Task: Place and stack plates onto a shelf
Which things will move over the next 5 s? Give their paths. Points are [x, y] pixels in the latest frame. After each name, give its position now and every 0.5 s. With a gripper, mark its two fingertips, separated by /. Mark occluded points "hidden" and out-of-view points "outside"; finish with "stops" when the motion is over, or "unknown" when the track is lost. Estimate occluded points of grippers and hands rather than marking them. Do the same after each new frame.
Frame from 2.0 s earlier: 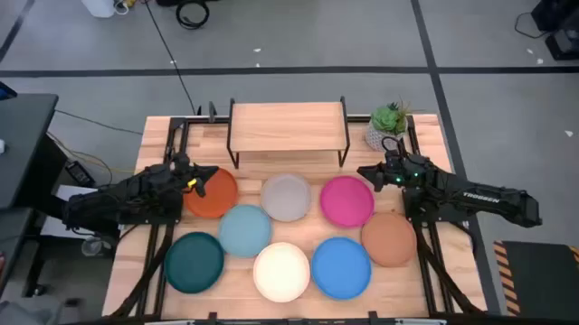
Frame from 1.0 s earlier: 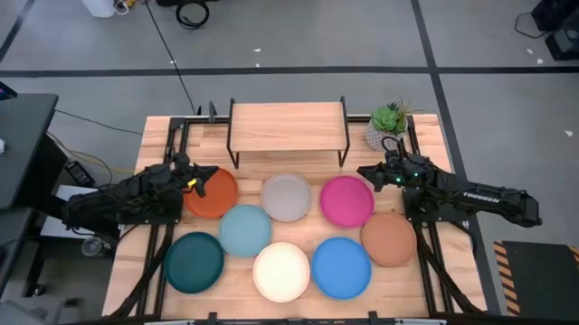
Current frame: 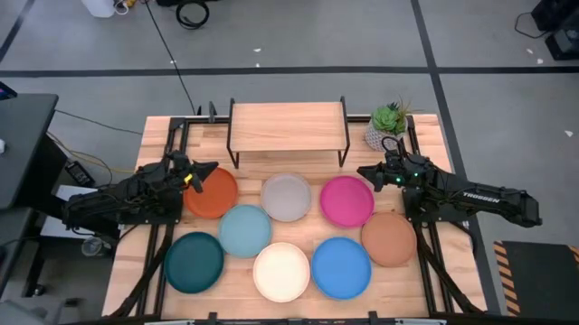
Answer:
robot's left gripper: [218, 163]/[218, 163] [212, 151]/[212, 151] [182, 129]/[182, 129] [166, 127]/[166, 127] [188, 134]/[188, 135] [203, 141]/[203, 145] stops
robot's right gripper: [357, 169]/[359, 168] [358, 163]/[359, 162] [383, 135]/[380, 134] [386, 131]/[383, 130] [367, 149]/[369, 147] [366, 172]/[369, 169] [362, 187]/[369, 181] [355, 211]/[359, 201] [350, 233]/[351, 221] [352, 231]/[353, 222] [354, 225]/[354, 224]

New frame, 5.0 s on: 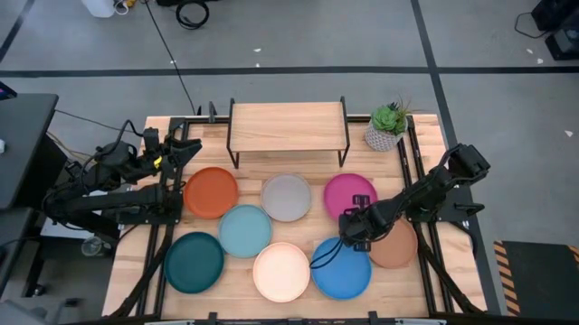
pink plate: [350, 199] [339, 203] [309, 166] [311, 147] [314, 128] [314, 124] stops
robot's left gripper: [203, 141]/[203, 145] [203, 141]/[203, 145] [202, 141]/[203, 145] [202, 140]/[203, 145] [203, 141]/[203, 146] [213, 154]/[214, 160] [241, 198]/[241, 207] [239, 243]/[237, 253] [241, 252]/[240, 263] [244, 252]/[243, 261] [243, 257]/[243, 257]
robot's right gripper: [354, 225]/[354, 224] [347, 225]/[347, 224] [326, 186]/[326, 184] [325, 147]/[325, 145] [324, 149]/[324, 145] [328, 149]/[329, 140] [328, 143]/[331, 133] [333, 143]/[336, 132] stops

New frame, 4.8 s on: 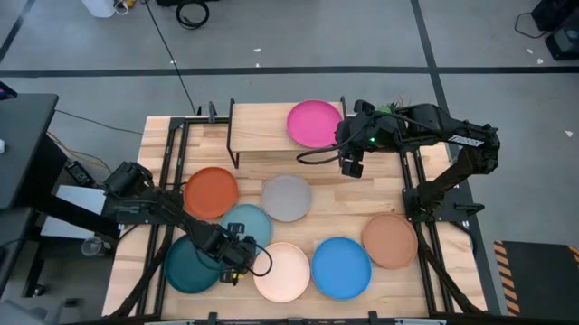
light blue plate: [245, 231] [245, 235] [247, 189] [249, 142] [254, 116] [263, 119] stops
robot's left gripper: [242, 256]/[242, 258] [242, 261]/[242, 261] [254, 227]/[254, 227] [251, 151]/[251, 151] [251, 141]/[251, 141] [258, 142]/[258, 142] [260, 142]/[260, 148] [258, 127]/[259, 136] [234, 125]/[237, 133] [215, 115]/[219, 123] [208, 112]/[211, 120]
robot's right gripper: [333, 145]/[335, 134] [333, 146]/[335, 135] [338, 133]/[341, 123] [344, 125]/[349, 115] [340, 124]/[346, 115] [340, 123]/[346, 114] [338, 125]/[344, 116] [319, 127]/[322, 118] [301, 130]/[303, 122] [296, 129]/[297, 122] [292, 127]/[294, 120]

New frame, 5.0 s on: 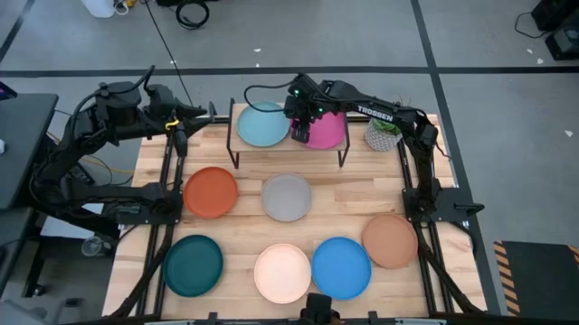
gray plate: [286, 197] [286, 197] [286, 197] [286, 197] [286, 197] [284, 194] [282, 169] [279, 145] [272, 131] [264, 120] [262, 120]
robot's left gripper: [208, 112]/[211, 120] [225, 150]/[225, 158] [266, 197]/[265, 205] [280, 221]/[278, 229] [281, 215]/[279, 222] [279, 222]/[278, 224] [277, 226]/[277, 226] [272, 175]/[272, 175] [261, 140]/[261, 141] [262, 138]/[262, 139] [262, 141]/[262, 145]
robot's right gripper: [292, 127]/[294, 120] [311, 119]/[314, 111] [334, 127]/[338, 118] [340, 130]/[343, 120] [339, 133]/[342, 124] [339, 136]/[341, 127] [341, 128]/[344, 119] [342, 115]/[347, 106] [336, 112]/[341, 104] stops

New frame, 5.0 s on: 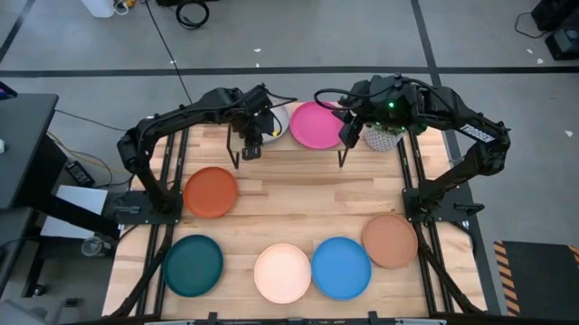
robot's left gripper: [262, 141]/[262, 145] [261, 124]/[262, 127] [252, 118]/[253, 120] [241, 114]/[242, 116] [230, 94]/[231, 97] [231, 96]/[231, 99] [249, 127]/[250, 130] [264, 125]/[265, 127] [273, 133]/[274, 135] [276, 128]/[277, 130] [273, 173]/[273, 176]
robot's right gripper: [332, 112]/[338, 104] [328, 121]/[333, 112] [317, 129]/[321, 121] [316, 132]/[320, 125] [315, 138]/[318, 132] [311, 134]/[315, 127] [325, 120]/[329, 112] [335, 122]/[339, 113] [333, 125]/[337, 116] [332, 123]/[336, 115] [339, 171]/[339, 162]

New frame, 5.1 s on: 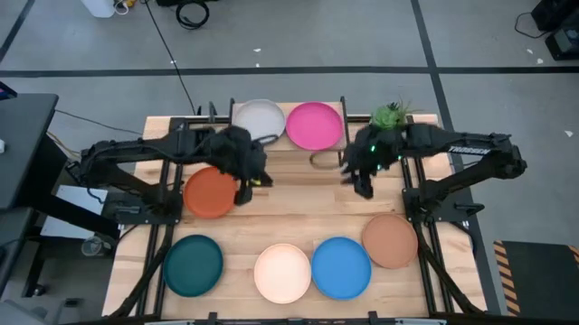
bright blue plate: [341, 268] [341, 268] [341, 268] [341, 268] [334, 231] [325, 184] [317, 137] [317, 123] stops
robot's left gripper: [272, 184]/[272, 186] [263, 184]/[263, 187] [248, 173]/[248, 176] [247, 175]/[247, 177] [247, 175]/[247, 177] [247, 172]/[247, 175] [248, 171]/[248, 173] [248, 169]/[248, 171] [248, 168]/[248, 171] [230, 194]/[231, 195] [221, 199]/[222, 201]
robot's right gripper: [341, 185]/[341, 177] [345, 228]/[346, 221] [341, 245]/[342, 236] [343, 247]/[343, 238] [342, 239]/[342, 238] [331, 200]/[331, 200] [333, 123]/[334, 123] [339, 114]/[339, 114] [336, 115]/[339, 114] [338, 91]/[341, 89] [327, 95]/[329, 91]

